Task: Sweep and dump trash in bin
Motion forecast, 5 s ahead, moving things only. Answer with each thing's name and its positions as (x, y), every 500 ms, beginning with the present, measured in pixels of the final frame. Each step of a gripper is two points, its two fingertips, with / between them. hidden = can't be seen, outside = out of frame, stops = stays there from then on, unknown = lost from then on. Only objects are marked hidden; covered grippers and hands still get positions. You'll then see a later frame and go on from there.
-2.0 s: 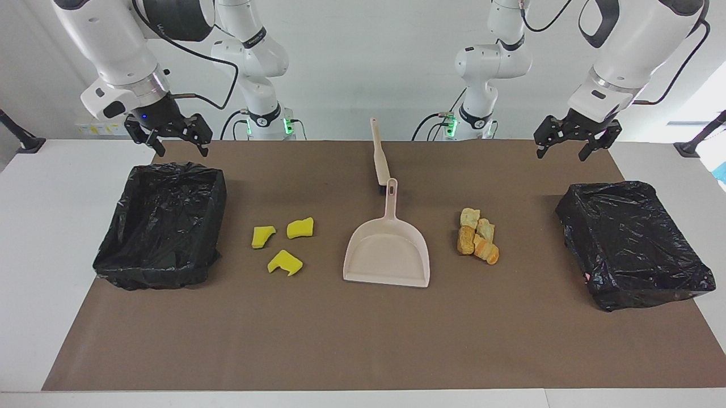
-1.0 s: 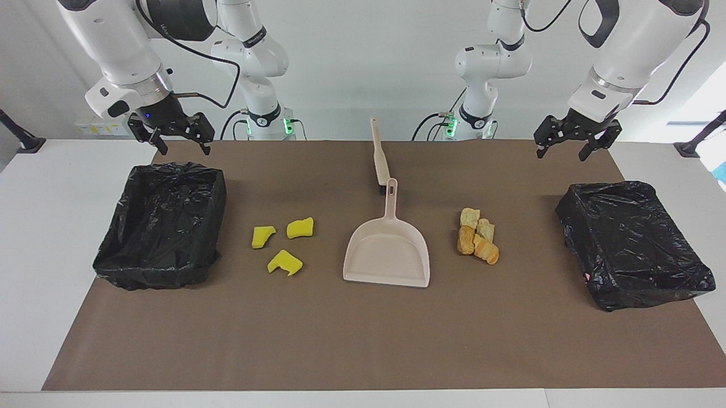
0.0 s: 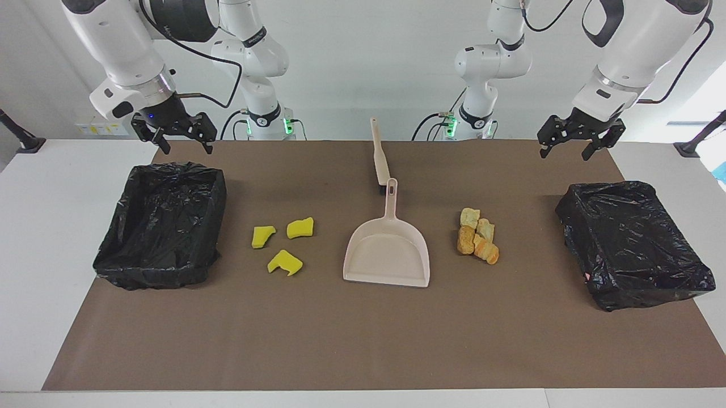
robot's left gripper: (545, 155)/(584, 157) (553, 152)/(592, 153) (552, 149)/(591, 150) (548, 145)/(587, 146) (494, 135)/(529, 141) (437, 127)/(468, 133) (387, 134)/(415, 139) (366, 142)/(392, 145) (363, 146)/(388, 149) (363, 144)/(387, 146) (370, 145)/(382, 146)
robot's right gripper: (169, 151)/(209, 151) (171, 152)/(210, 152) (174, 153)/(213, 152) (177, 152)/(216, 152) (181, 152)/(220, 151) (183, 151)/(221, 150) stops

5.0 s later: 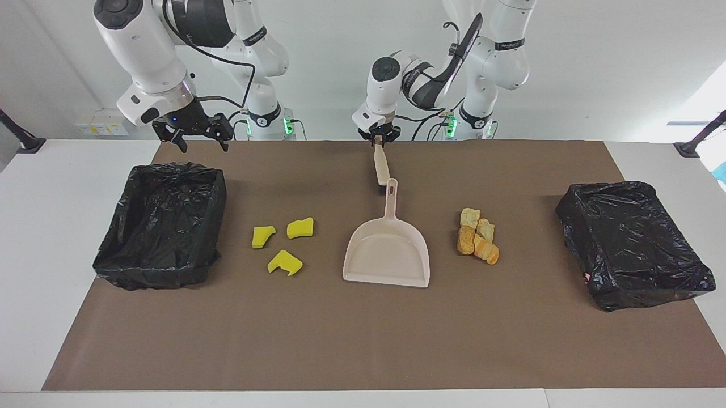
beige hand brush: (380, 156) (378, 158) (404, 156) (469, 174) (535, 190) (554, 201) (558, 201) (557, 201) (555, 203) (537, 204) (515, 207)
pale pink dustpan: (387, 245) (387, 245) (387, 245) (387, 245) (387, 245) (386, 245) (383, 245) (383, 237) (386, 231) (374, 234) (372, 236)
robot's left gripper: (371, 145)/(381, 146) (375, 143)/(382, 144) (397, 139)/(404, 139) (463, 153)/(471, 154) (528, 168)/(536, 169) (547, 180)/(556, 180) (551, 179)/(560, 180) (550, 179)/(560, 180) (549, 180)/(558, 181) (535, 183)/(544, 185) (511, 186)/(520, 187)
robot's right gripper: (187, 150)/(225, 149) (188, 152)/(226, 151) (236, 173)/(273, 173) (309, 197)/(342, 200) (367, 195)/(398, 200) (381, 205)/(408, 209) (383, 210)/(393, 212) (364, 197)/(375, 196) (360, 198)/(368, 193) (335, 216)/(339, 208) (334, 232)/(335, 223)

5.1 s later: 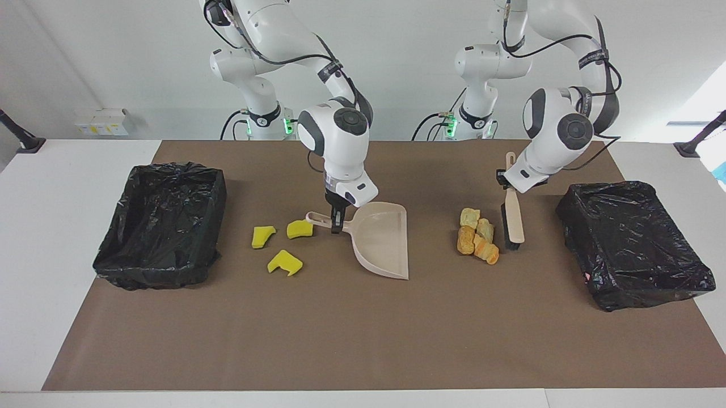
beige hand brush: (512, 207) (505, 207) (505, 210) (485, 215) (454, 212) (426, 209) (421, 210) (419, 211) (471, 223) (507, 245) (497, 257)
pale pink dustpan: (373, 236) (386, 233) (390, 232) (389, 233) (389, 234) (389, 235) (386, 231) stops
small bread piece: (470, 218) (470, 218) (470, 218) (462, 216) (438, 217) (416, 219) (410, 217) stops
golden oval bread piece: (466, 239) (466, 239) (466, 239) (459, 238) (426, 238) (393, 239) (382, 237) (376, 232) stops
pale bread wedge: (485, 230) (485, 230) (485, 230) (474, 235) (442, 233) (410, 229) (399, 226) (390, 223) stops
ridged bread piece: (485, 250) (485, 250) (485, 250) (479, 258) (475, 265) stops
robot's left gripper: (506, 188)/(514, 188) (496, 188)/(504, 188) (494, 192)/(501, 191) (474, 198)/(481, 198) (449, 196)/(457, 196) (418, 190)/(426, 191) (405, 189)/(412, 189) (409, 192)/(417, 192) (456, 200)/(464, 201) (510, 228)/(519, 228) (491, 234)/(499, 235)
robot's right gripper: (335, 233)/(336, 225) (347, 237)/(347, 229) (350, 237)/(350, 229) (351, 235)/(351, 227) (350, 233)/(352, 225) (350, 232)/(352, 224) (346, 222)/(348, 214) stops

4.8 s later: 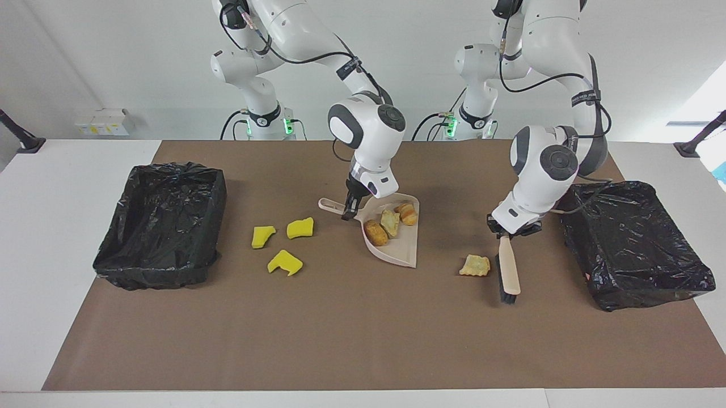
beige hand brush: (507, 261) (483, 252) (430, 235) (416, 228) (439, 236) (456, 241) (470, 245) (441, 220) (396, 193) (375, 175) (373, 174)
pale pink dustpan: (385, 228) (385, 228) (385, 228) (385, 228) (385, 228) (375, 229) (359, 230) (300, 221) (226, 208) (166, 198) (135, 189)
small bread piece: (407, 214) (407, 214) (407, 214) (407, 214) (407, 214) (399, 217) (385, 218) (330, 205) (259, 191) (209, 186) (202, 193)
golden oval bread piece: (375, 232) (375, 232) (375, 232) (375, 232) (375, 232) (364, 234) (347, 235) (289, 228) (215, 218) (161, 211) (151, 210)
pale bread wedge: (390, 223) (390, 223) (390, 223) (390, 223) (390, 223) (380, 224) (364, 225) (308, 215) (235, 204) (180, 195) (165, 191)
ridged bread piece: (475, 265) (463, 264) (413, 249) (398, 246) (404, 248) (393, 252) (377, 255) (323, 246) (251, 235) (197, 228) (185, 234)
robot's left gripper: (499, 237)/(508, 238) (480, 226)/(488, 227) (435, 212)/(442, 214) (421, 206)/(428, 209) (442, 212)/(450, 215) (453, 216)/(461, 219) (471, 221)/(480, 223) (444, 199)/(452, 200) (385, 170)/(393, 170) (371, 158)/(379, 158) (369, 158)/(377, 158)
robot's right gripper: (345, 220)/(346, 212) (345, 220)/(346, 212) (345, 219)/(346, 212) (344, 219)/(346, 212) (344, 219)/(346, 212) (344, 219)/(346, 212) (315, 217)/(318, 210) (253, 215)/(256, 205) (169, 204)/(173, 194) (91, 197)/(97, 187) (61, 180)/(67, 170)

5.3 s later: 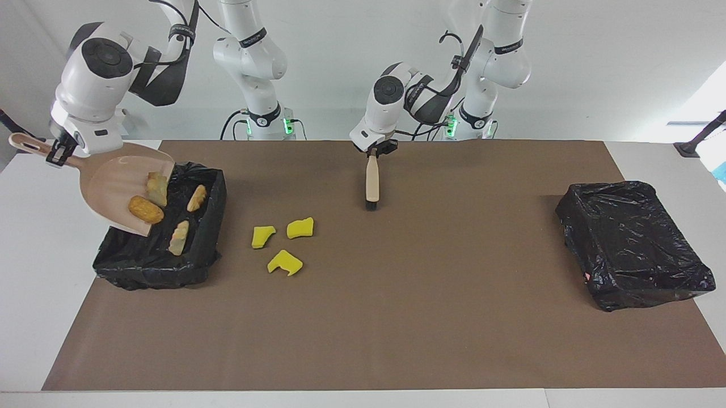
pale pink dustpan: (117, 184) (115, 181) (123, 182) (163, 201) (224, 229) (294, 241) (359, 253) (378, 265) stops
golden oval bread piece: (145, 210) (169, 236) (169, 236) hidden (169, 236) stops
pale bread wedge: (157, 188) (169, 204) (172, 204) hidden (172, 204) stops
ridged bread piece: (178, 237) (194, 226) (194, 226) hidden hidden (194, 226) stops
robot's left gripper: (368, 156)/(375, 157) (363, 155)/(380, 156) (361, 155)/(388, 156) (404, 179)/(433, 179) (480, 198)/(514, 199) (538, 186)/(575, 188) (561, 162)/(600, 163) (565, 135)/(605, 135) stops
robot's right gripper: (55, 165)/(60, 155) (52, 160)/(58, 150) (60, 161)/(67, 152) (107, 175)/(117, 168) (190, 190)/(202, 185) (278, 199)/(290, 197) (355, 215)/(365, 215) (366, 228)/(382, 229) (348, 218)/(382, 220) (338, 181)/(371, 182) (343, 149)/(373, 151)

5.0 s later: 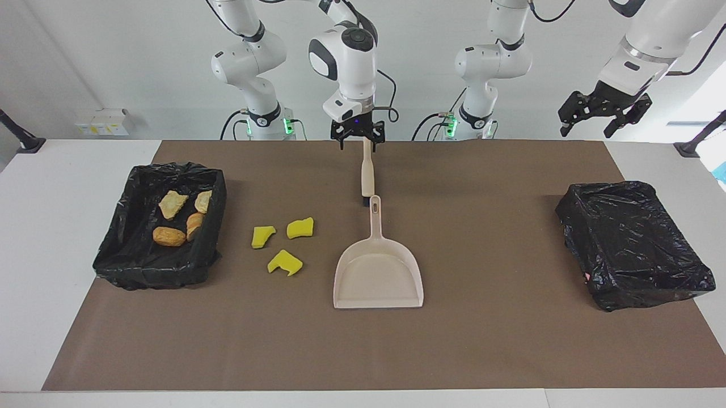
beige hand brush: (368, 170) (368, 170) (368, 170) (368, 170) (362, 169) (342, 170) (318, 171) (266, 190) (238, 204) (246, 214) (251, 215)
robot's left gripper: (566, 133)/(607, 134) (566, 133)/(607, 134) (566, 133)/(607, 134) (566, 133)/(607, 134) (566, 133)/(607, 134) (566, 133)/(606, 134) (518, 139)/(557, 145) (427, 178)/(463, 183) (380, 213)/(413, 215) (361, 217)/(391, 220) (360, 221)/(386, 223)
robot's right gripper: (344, 148)/(373, 150) (349, 139)/(376, 140) (352, 144)/(376, 145) (355, 147)/(373, 148) (361, 148)/(370, 149) (362, 145)/(369, 146) (325, 141)/(333, 143) (274, 160)/(282, 162) (242, 175)/(251, 177) (248, 187)/(256, 188) (249, 187)/(258, 187)

